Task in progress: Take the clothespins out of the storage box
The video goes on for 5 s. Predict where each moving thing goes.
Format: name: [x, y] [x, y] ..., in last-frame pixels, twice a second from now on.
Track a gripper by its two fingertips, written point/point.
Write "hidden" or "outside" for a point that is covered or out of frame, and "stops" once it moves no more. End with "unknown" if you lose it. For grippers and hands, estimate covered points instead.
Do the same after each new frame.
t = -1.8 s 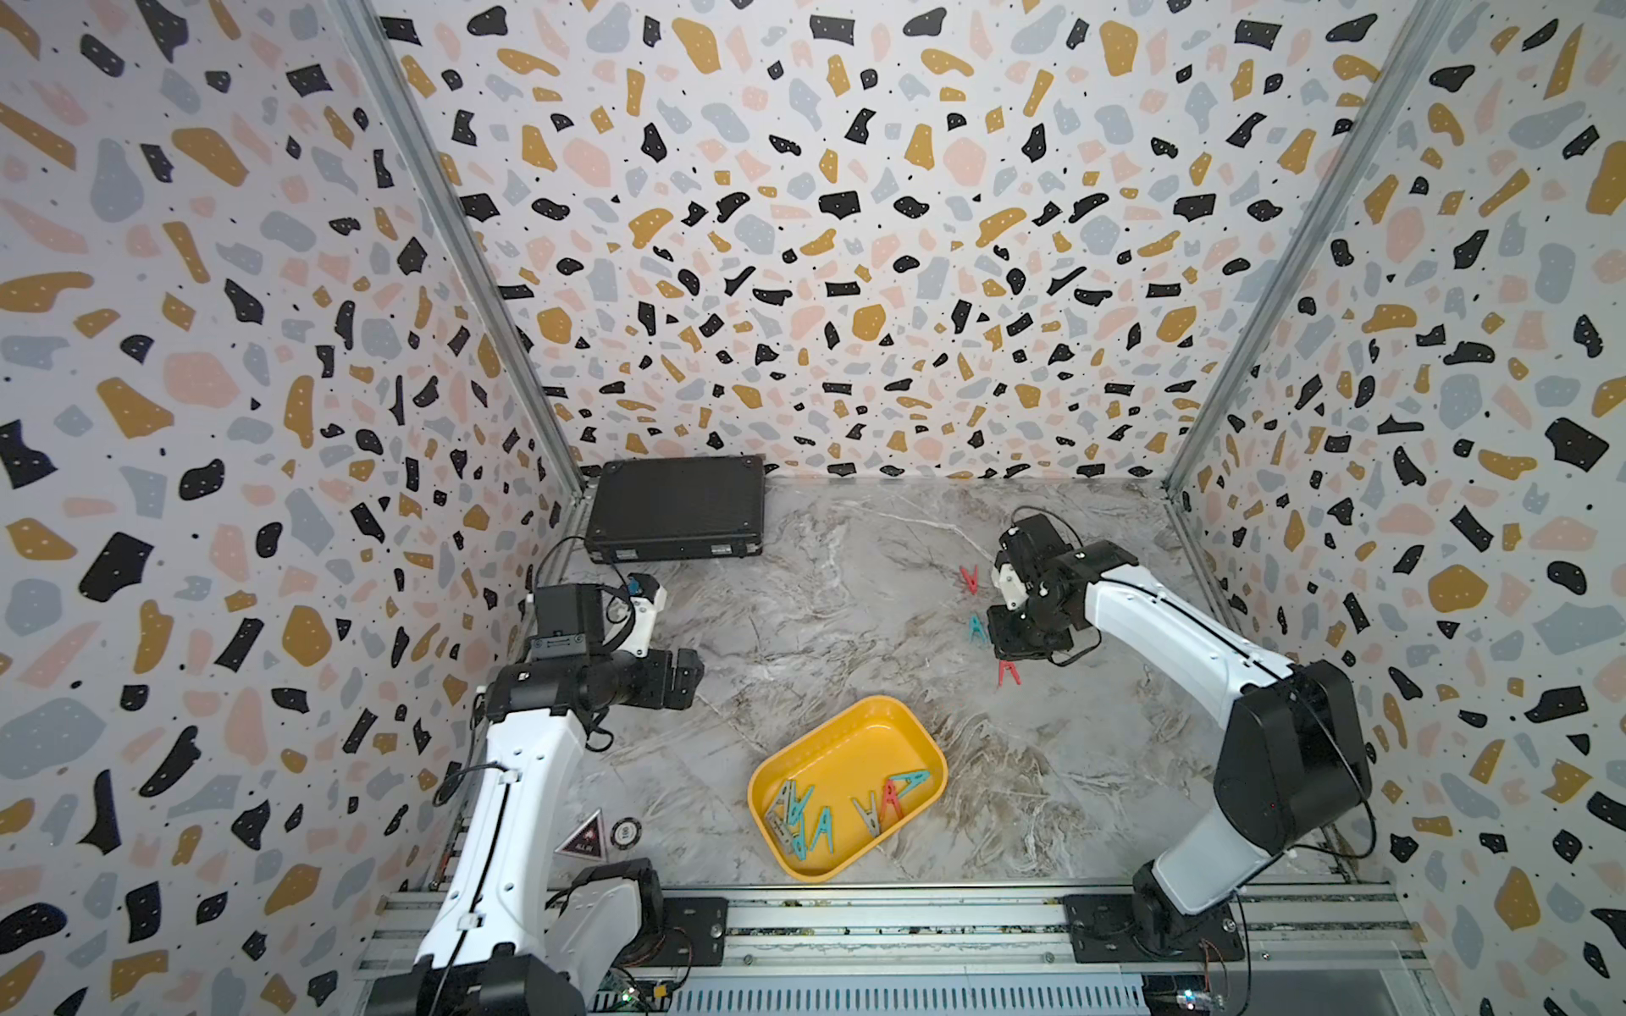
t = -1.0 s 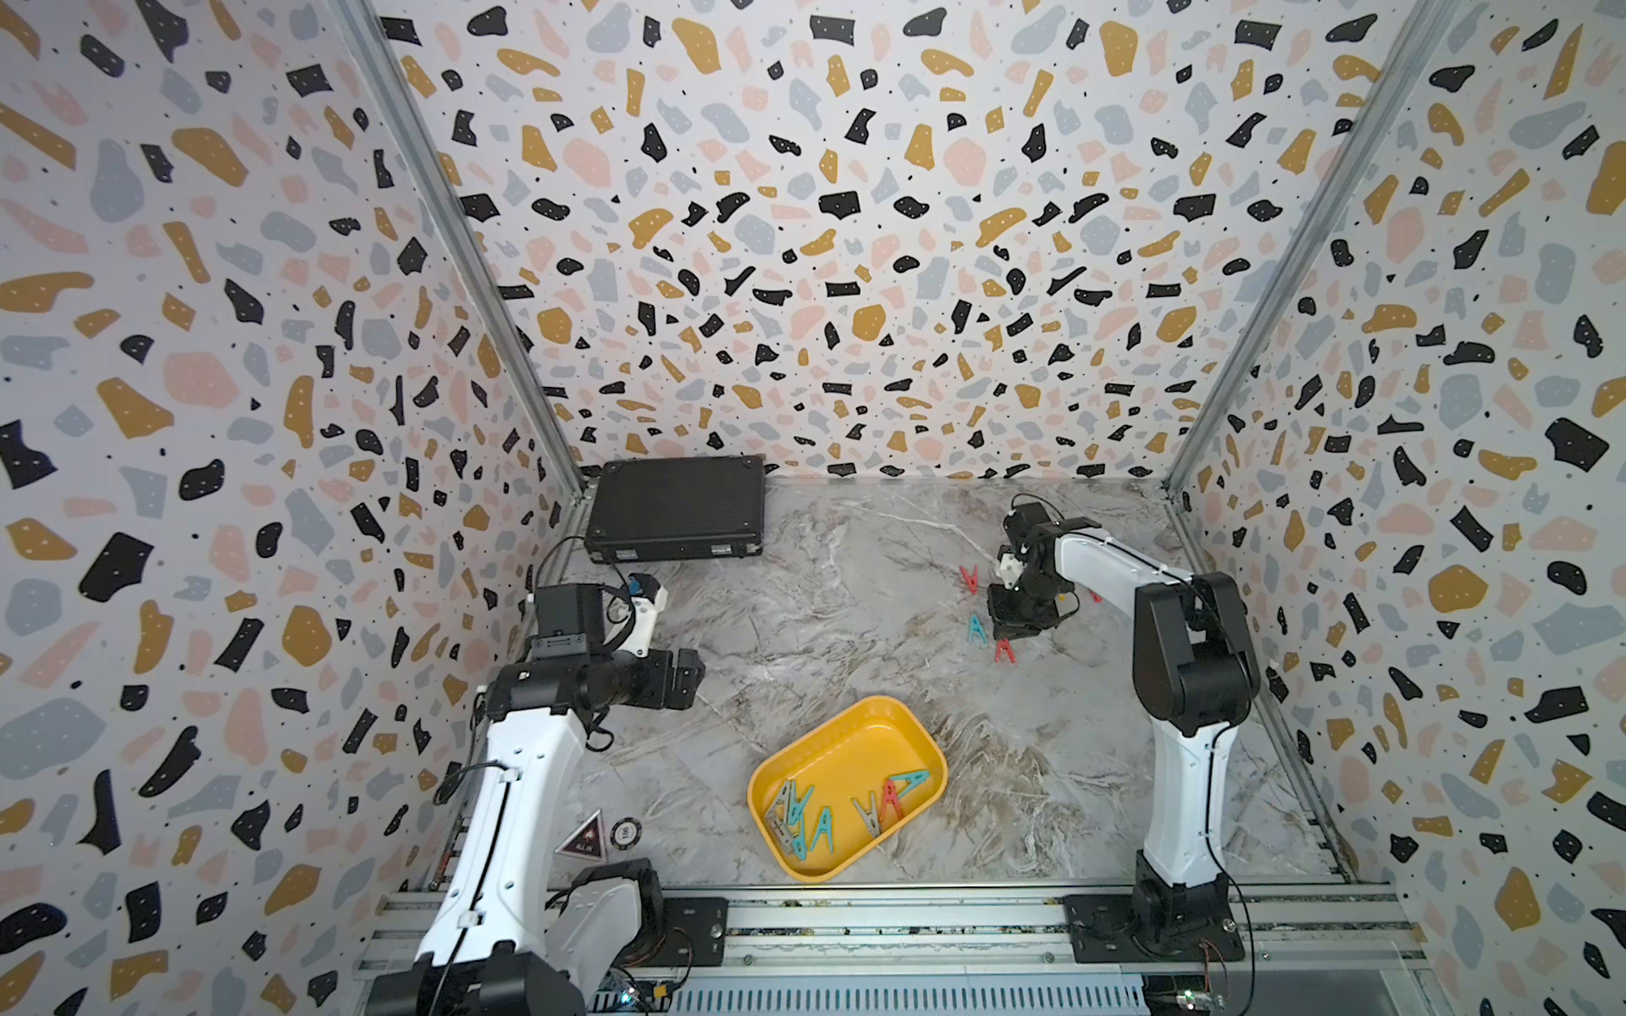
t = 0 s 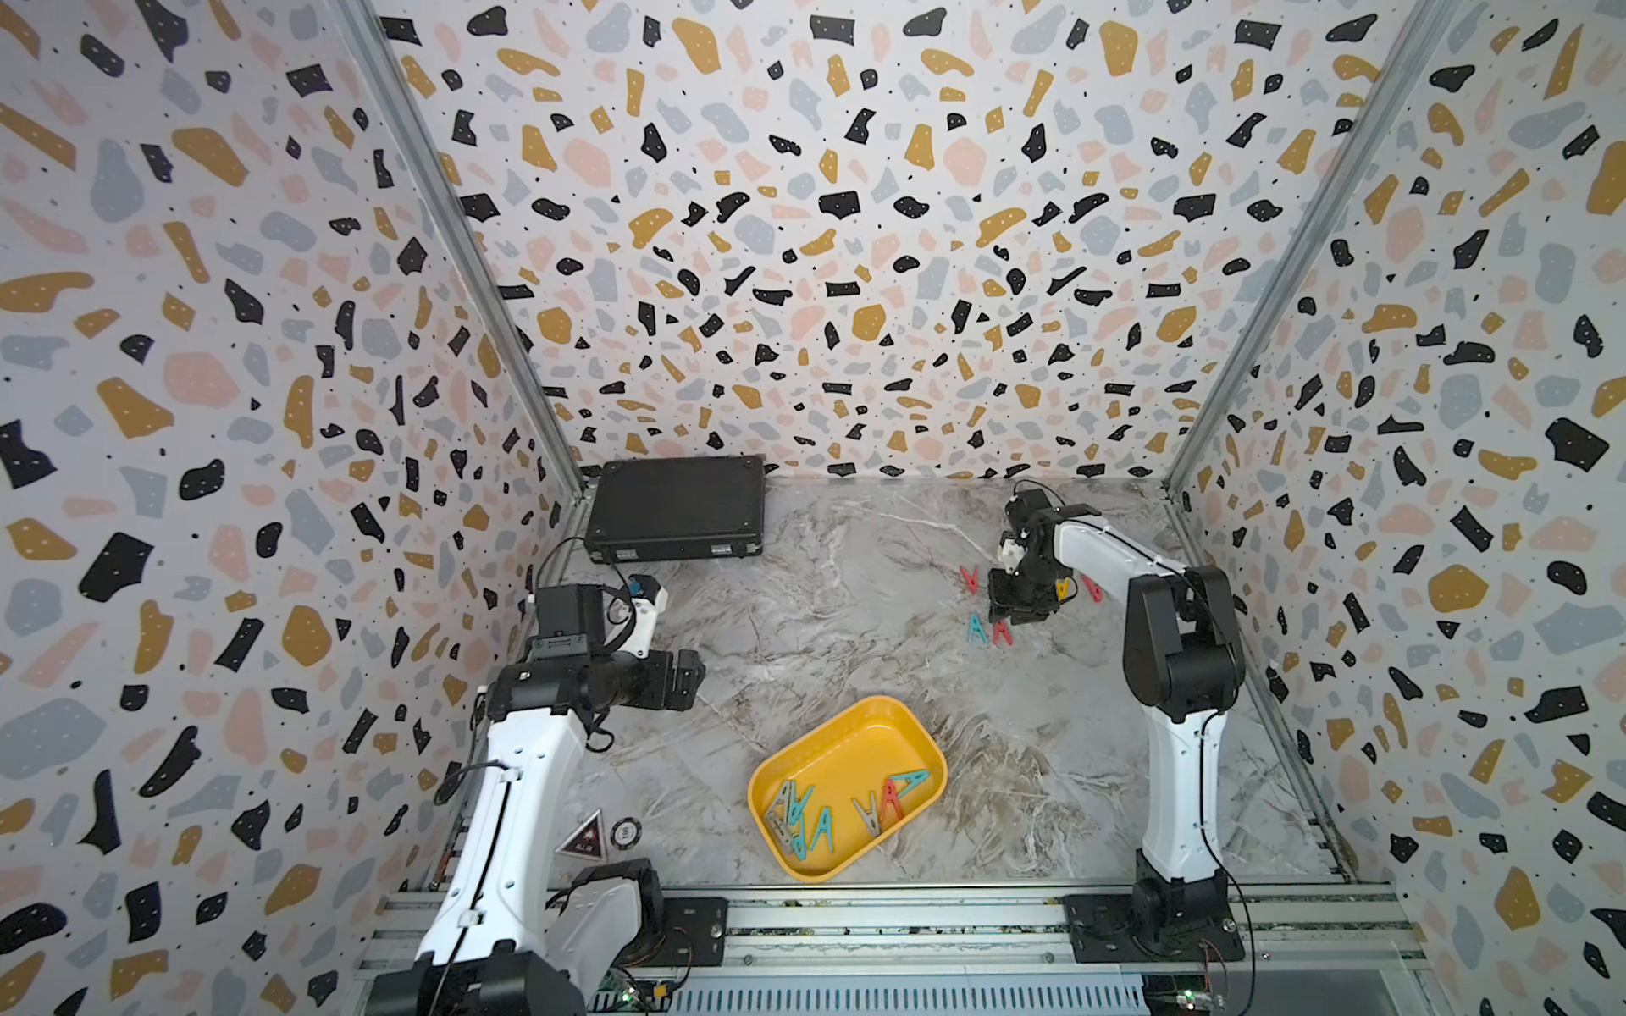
left gripper: [704, 665]/[696, 693] [704, 665]/[696, 693] [706, 665]/[696, 693] [686, 665]/[683, 693] [673, 663]/[671, 691] stops
right gripper: [991, 622]/[1009, 622] [1001, 584]/[1019, 587] [935, 660]/[955, 673] [846, 780]/[869, 792] [808, 816]/[835, 828] [804, 821]/[830, 831] [810, 808]/[833, 817] stops

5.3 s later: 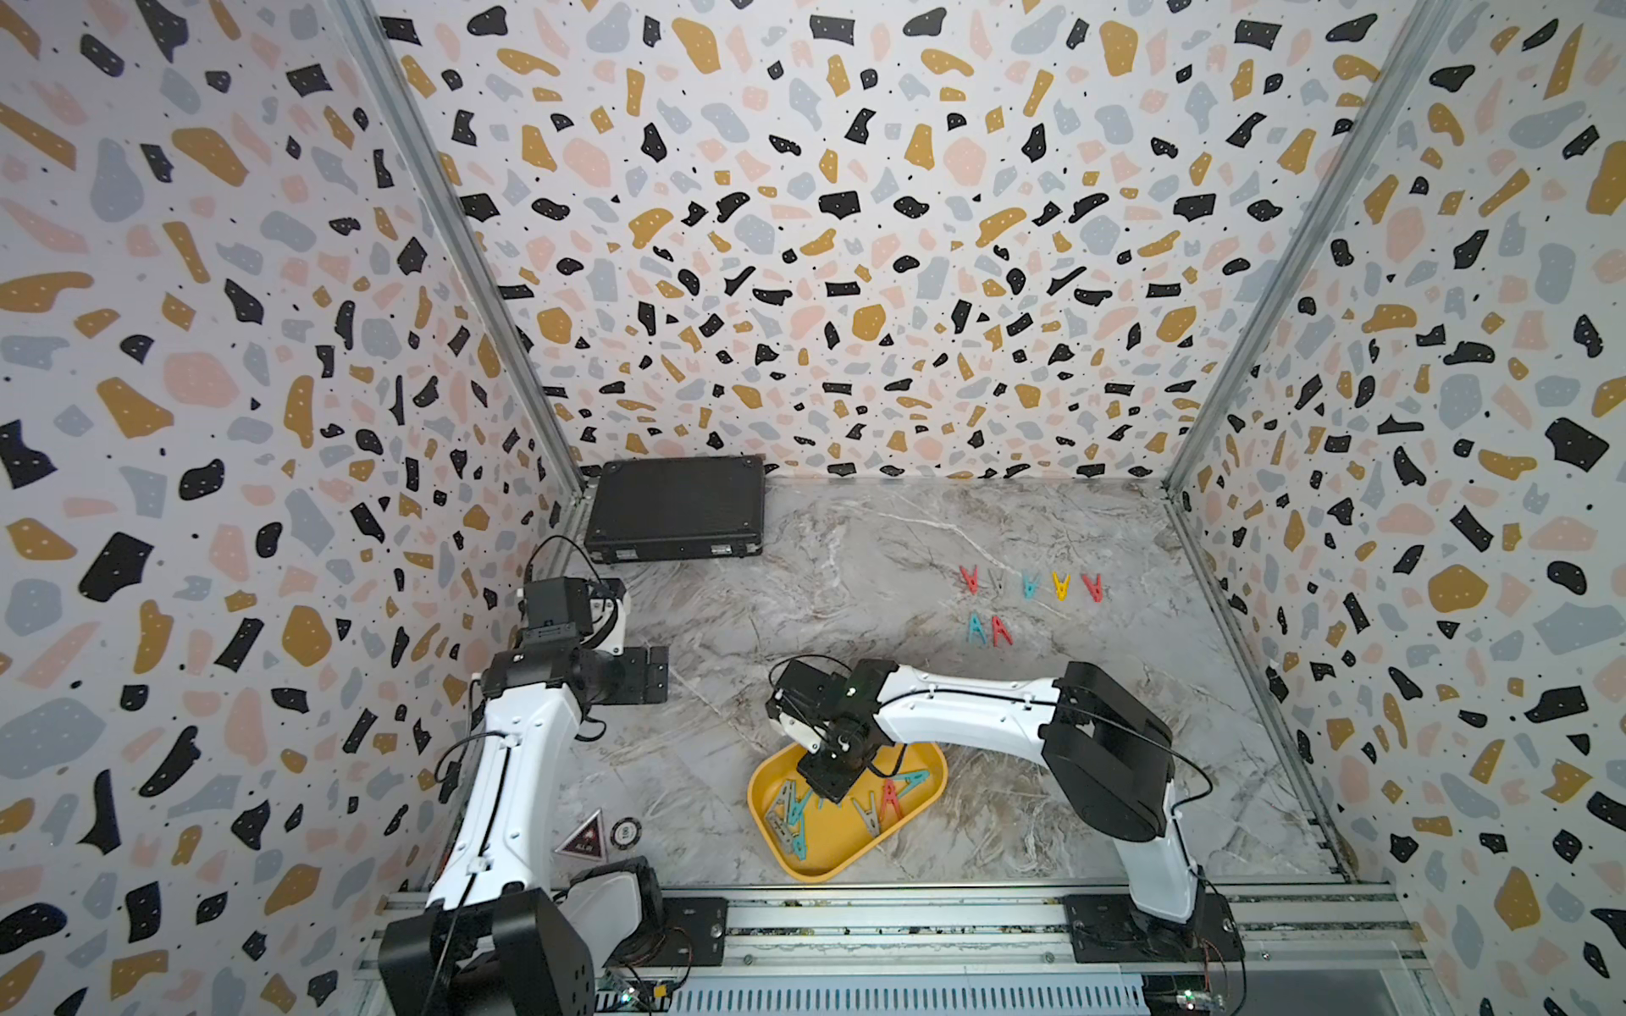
right gripper: [816, 795]/[833, 803] [823, 782]/[836, 787] [822, 785]/[837, 793] [814, 787]/[829, 795] [818, 780]/[832, 788] [831, 775]/[844, 783] [854, 760]/[867, 767] [924, 720]/[936, 725] [1003, 675]/[1014, 680] [1021, 646]/[1034, 650] [1020, 636]/[1033, 639]

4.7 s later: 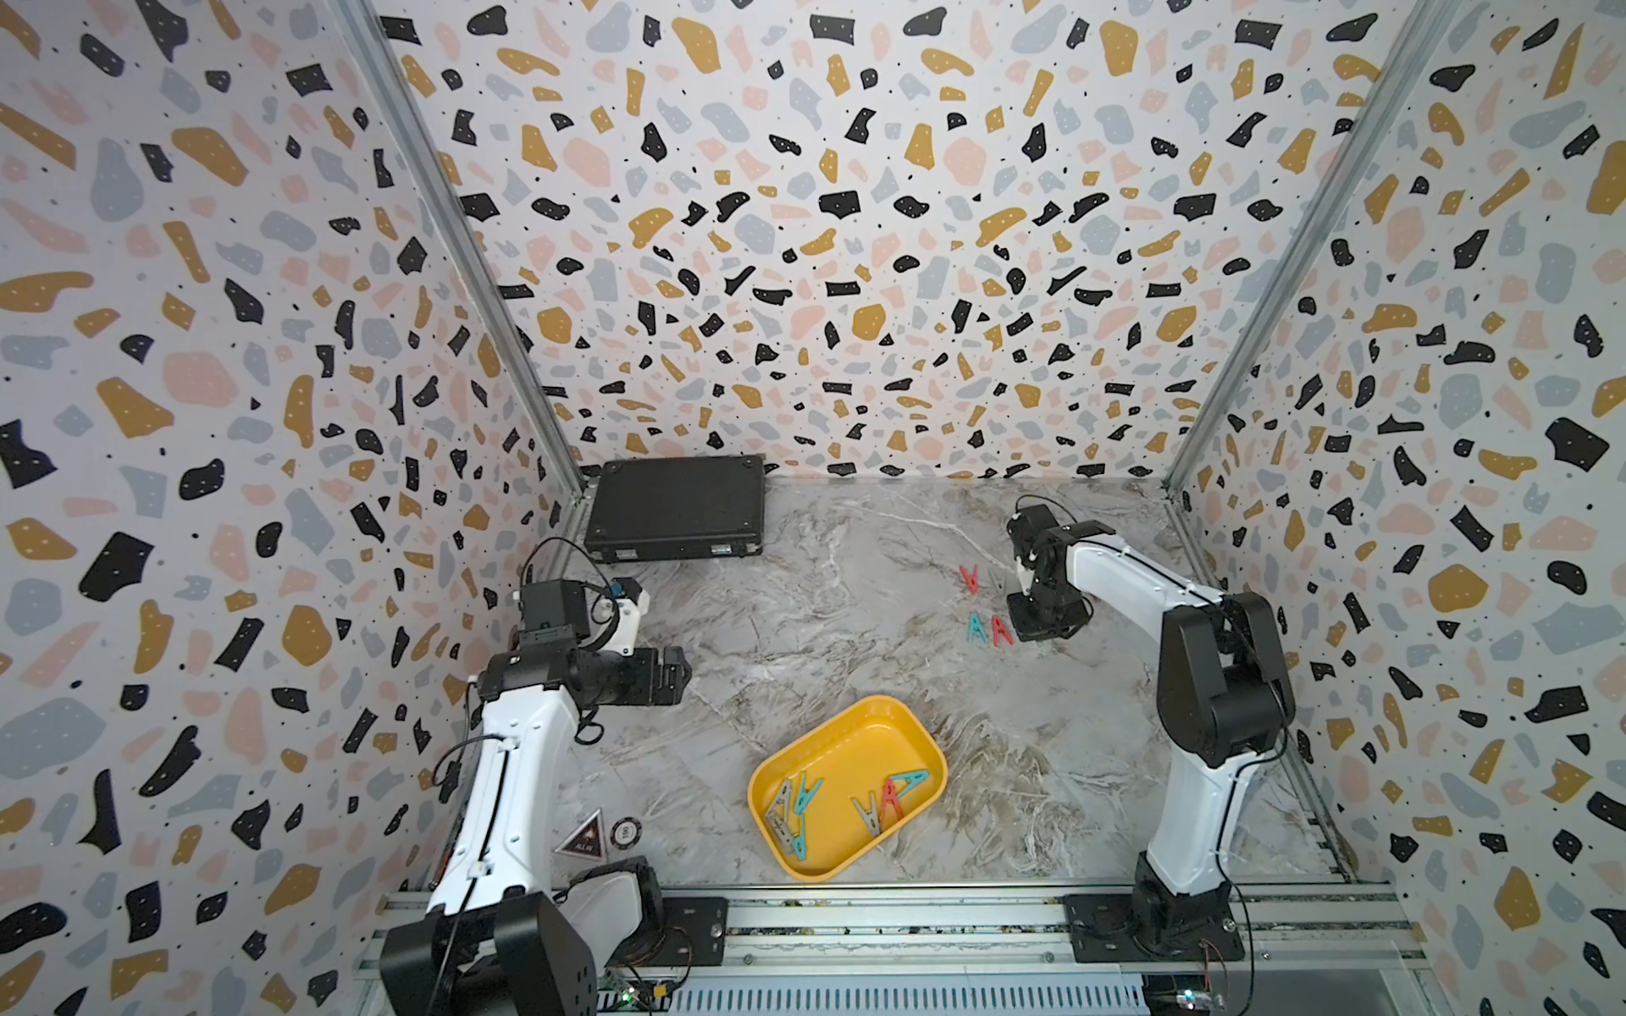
right gripper: [1019, 638]/[1032, 640] [1021, 635]/[1034, 638] [1019, 635]/[1036, 635] [1021, 617]/[1039, 621] [968, 657]/[988, 668] [894, 743]/[915, 754] [841, 804]/[861, 811] [818, 811]/[838, 816] [803, 795]/[823, 800] stops

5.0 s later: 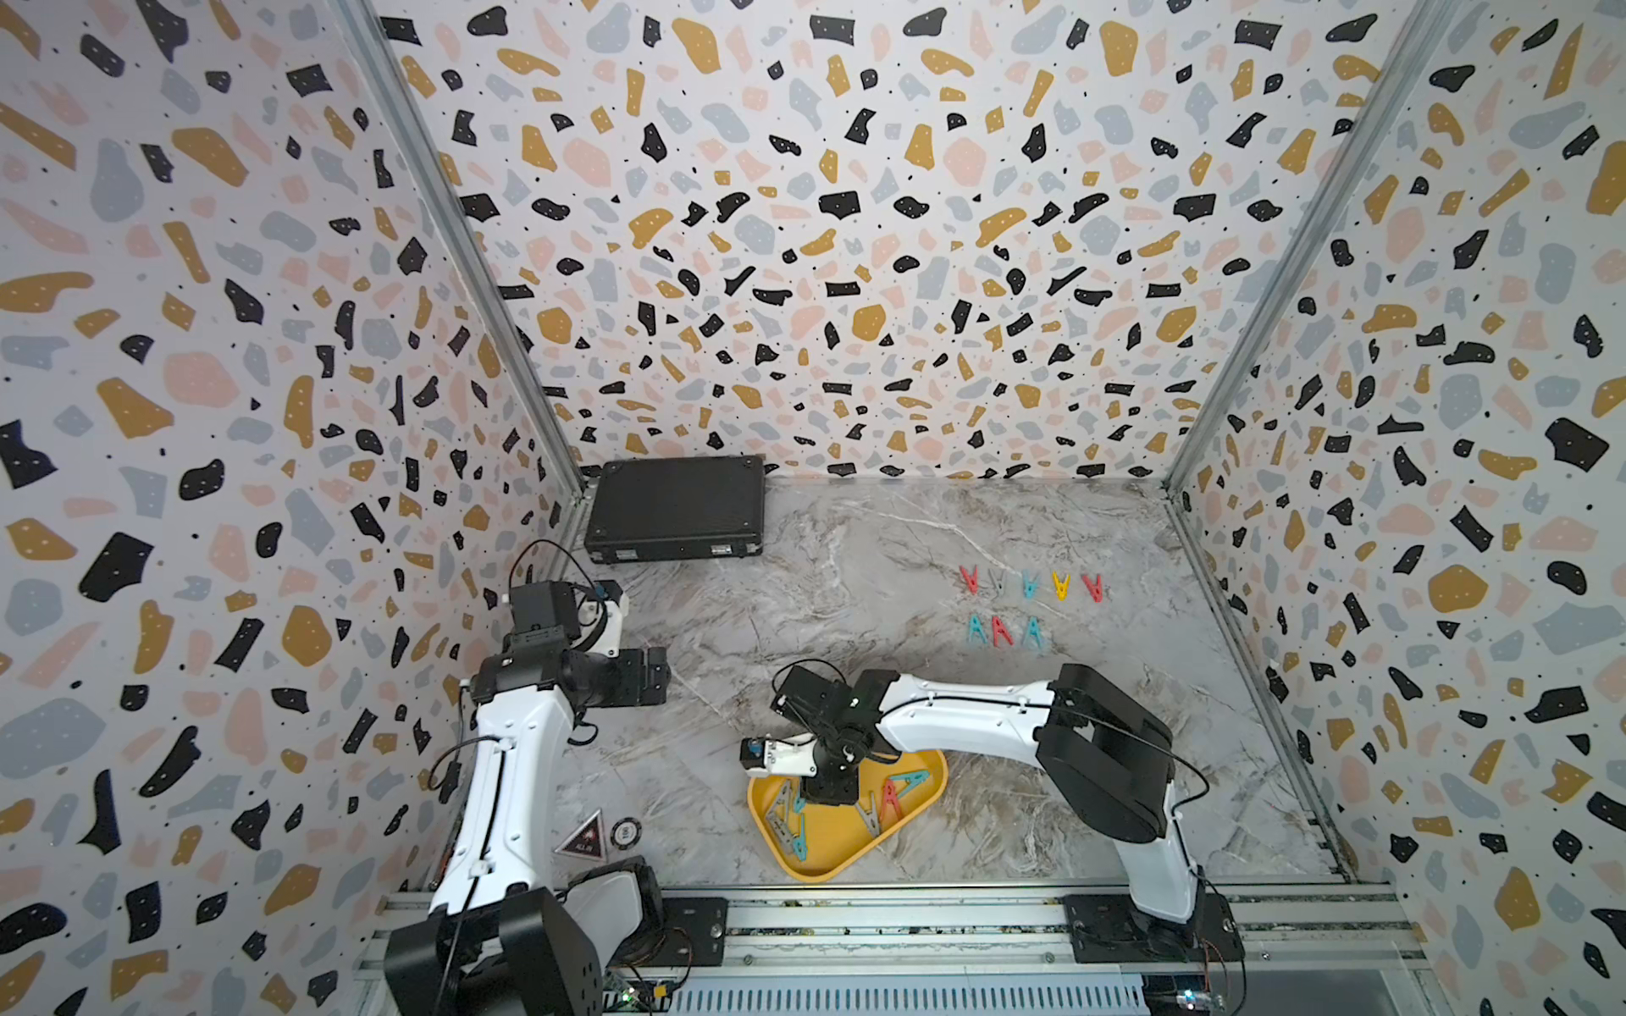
teal clothespin: [800, 803] [800, 798] [808, 790] [823, 780] [869, 704] hidden hidden hidden hidden hidden hidden
right gripper: [803, 798]/[818, 803] [810, 798]/[823, 805] [826, 798]/[833, 810] [841, 785]/[851, 798] [884, 709]/[892, 724] [956, 685]/[965, 698] [1028, 662]/[1038, 673] [1052, 645]/[1062, 655] [1047, 637]/[1057, 648] stops

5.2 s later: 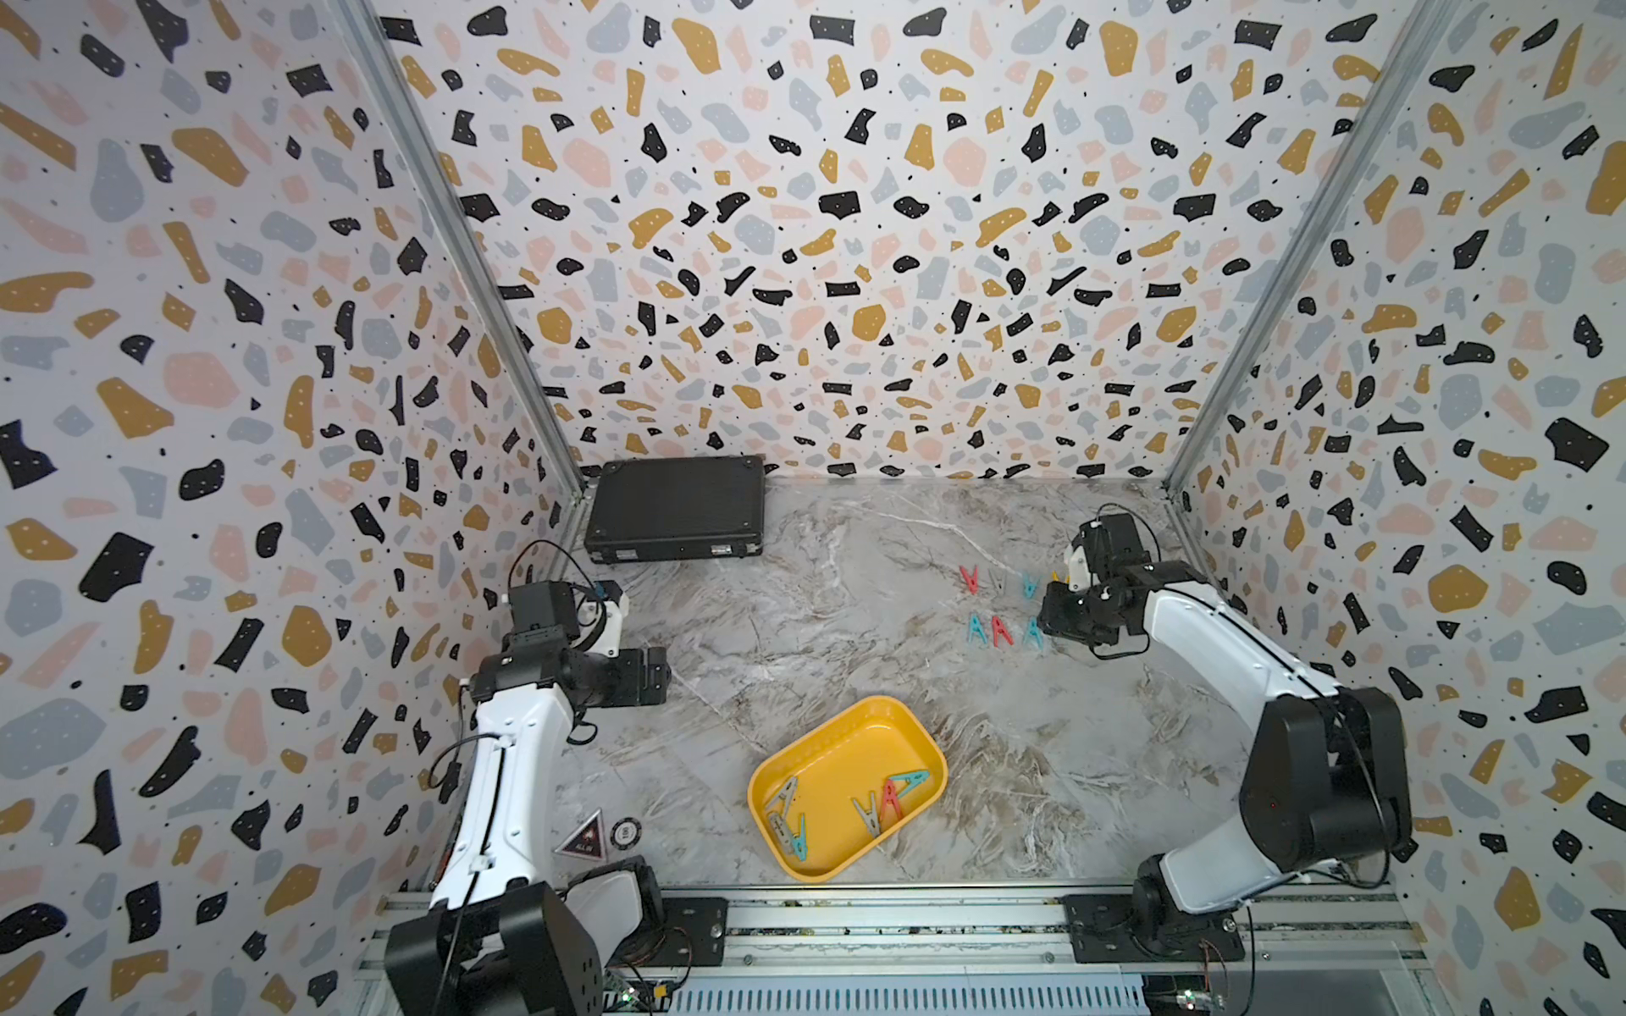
right gripper: [1039, 622]/[1052, 638] [927, 673]/[948, 696] [823, 800]/[849, 820] [783, 813]/[810, 831] [776, 809]/[804, 831] [773, 806]/[800, 825] [780, 808]/[802, 822] [802, 808]/[820, 820] [811, 809]/[827, 819] [820, 803]/[835, 813] [857, 781]/[869, 788]

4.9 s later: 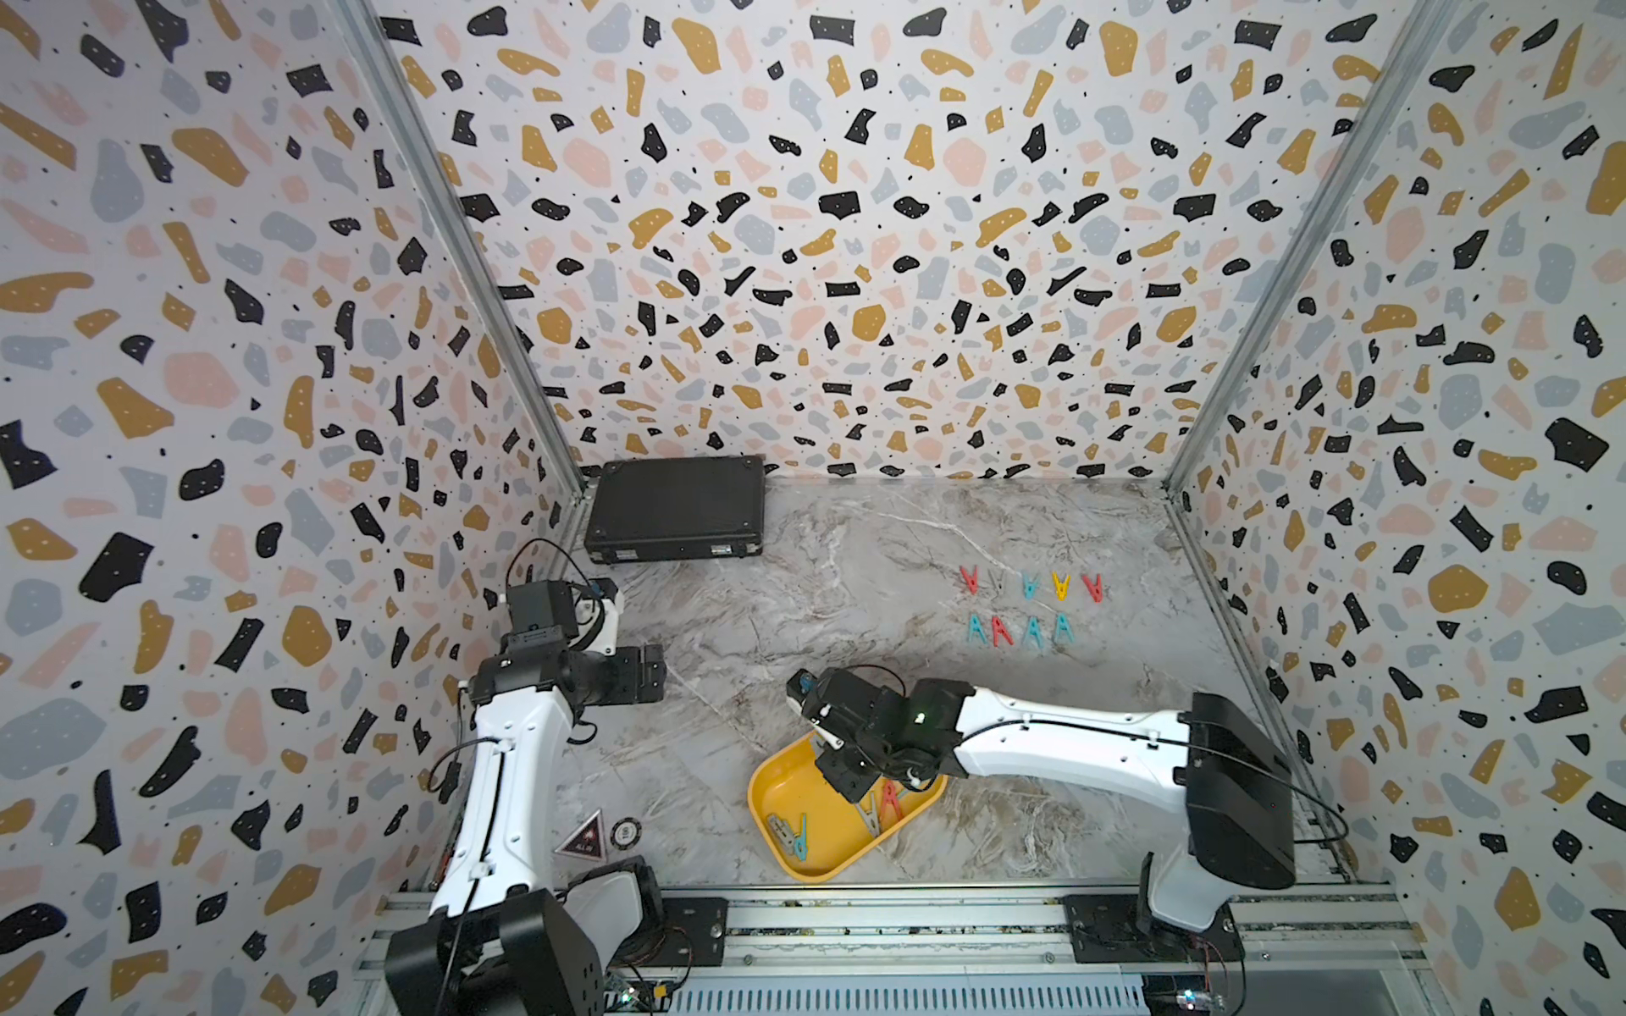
gray clothespin: hidden [943, 724] hidden hidden hidden hidden hidden [1090, 630] hidden [1090, 630] [1090, 630]
right gripper: [838, 795]/[851, 803] [933, 725]/[943, 731] [1009, 683]/[1020, 688] [1056, 652]/[1068, 657] [1072, 637]/[1085, 641] [1079, 634]/[1092, 637] [1078, 635]/[1094, 638] [1089, 615]/[1107, 619] [1004, 622]/[1026, 648] [879, 785]/[905, 800] [808, 846]/[833, 859]

